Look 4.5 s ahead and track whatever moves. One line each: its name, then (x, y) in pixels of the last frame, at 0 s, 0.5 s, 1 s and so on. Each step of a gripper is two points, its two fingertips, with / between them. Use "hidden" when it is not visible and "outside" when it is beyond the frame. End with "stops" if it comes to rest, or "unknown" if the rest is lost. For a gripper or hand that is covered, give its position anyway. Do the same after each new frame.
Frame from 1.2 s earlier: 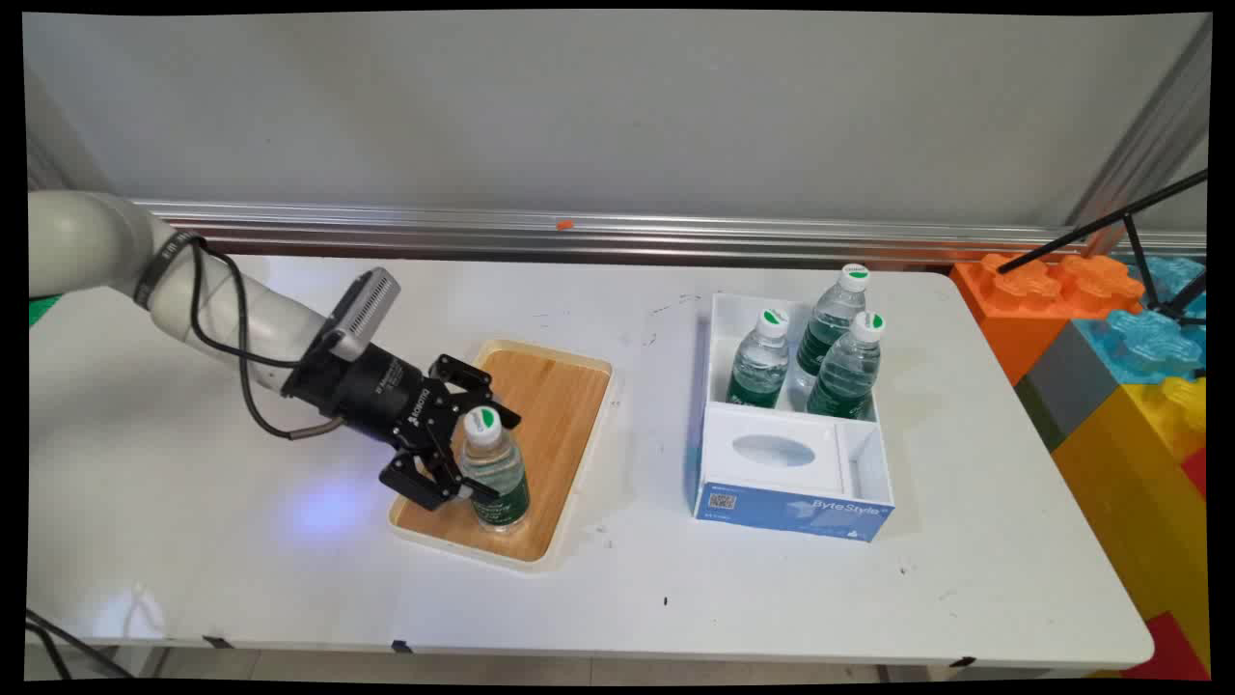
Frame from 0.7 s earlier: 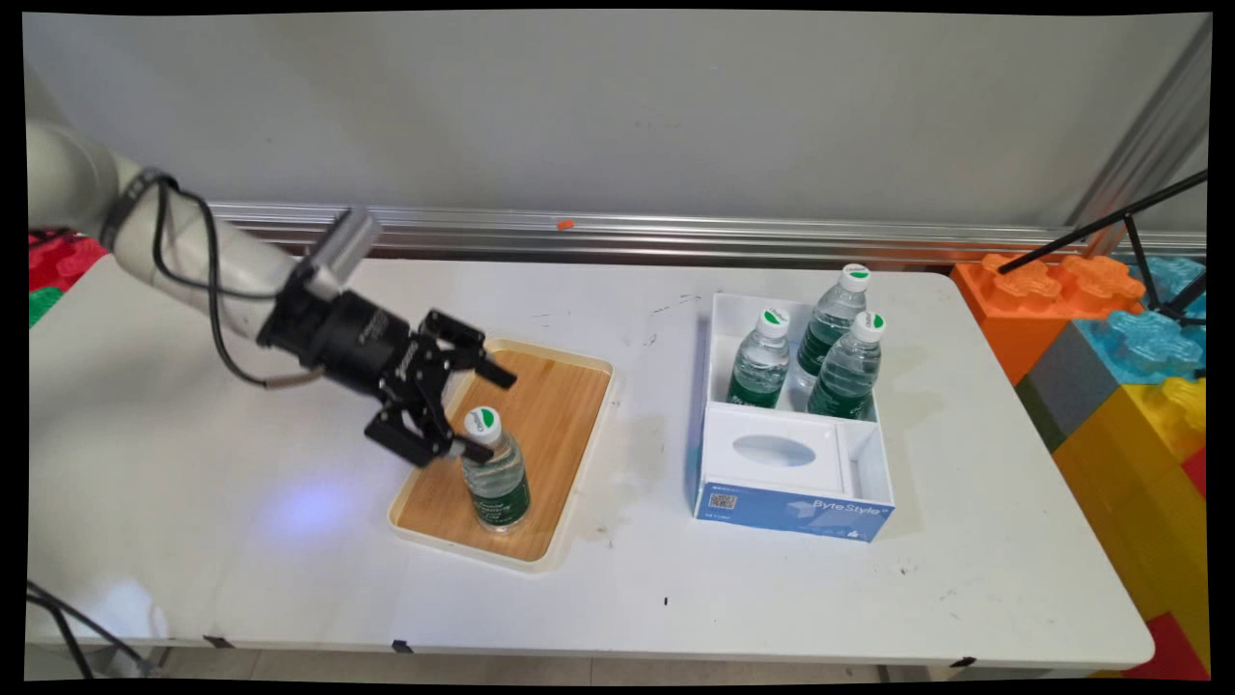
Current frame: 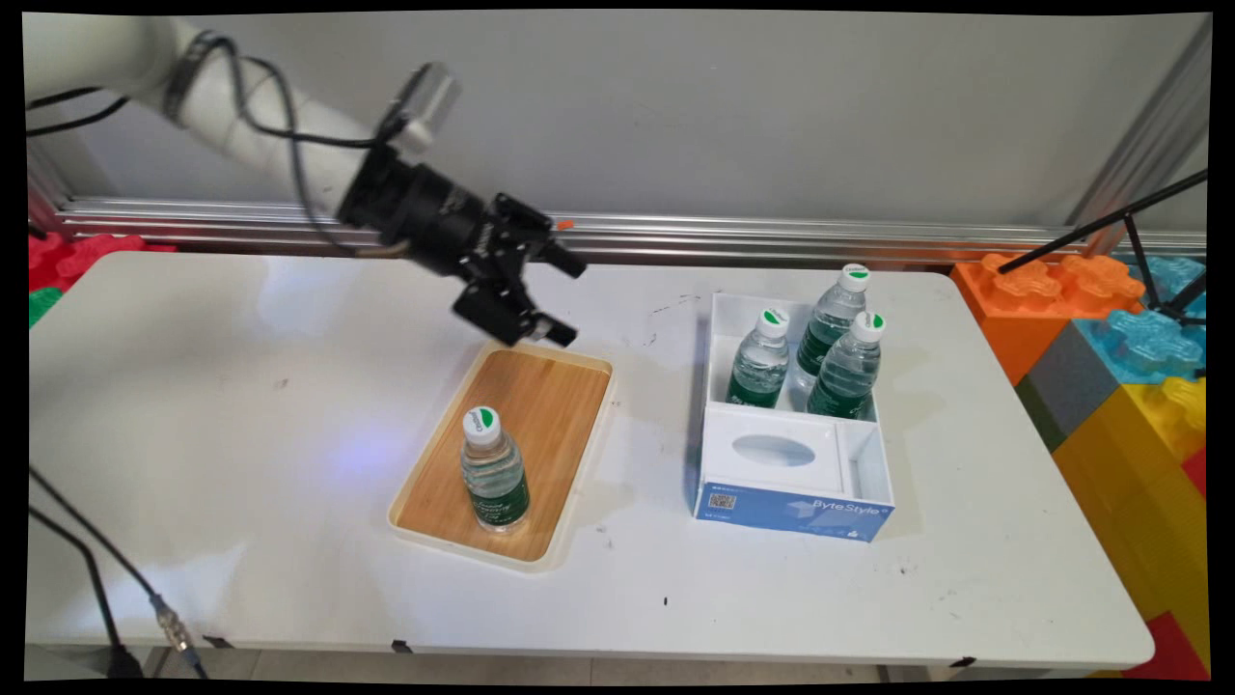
water bottle with green label: (758, 369) (758, 369) (758, 369) (758, 369) (761, 364) (766, 358) (757, 311) (680, 258) (592, 265) (554, 301)
black robot gripper: (581, 268)/(571, 338) (648, 268)/(642, 332) (708, 309)/(705, 369) (751, 337)/(749, 393) (774, 346)/(771, 391) (788, 346)/(784, 379) (777, 294)/(771, 327) (703, 245)/(696, 278) (615, 249)/(607, 282) (577, 286)/(569, 319)

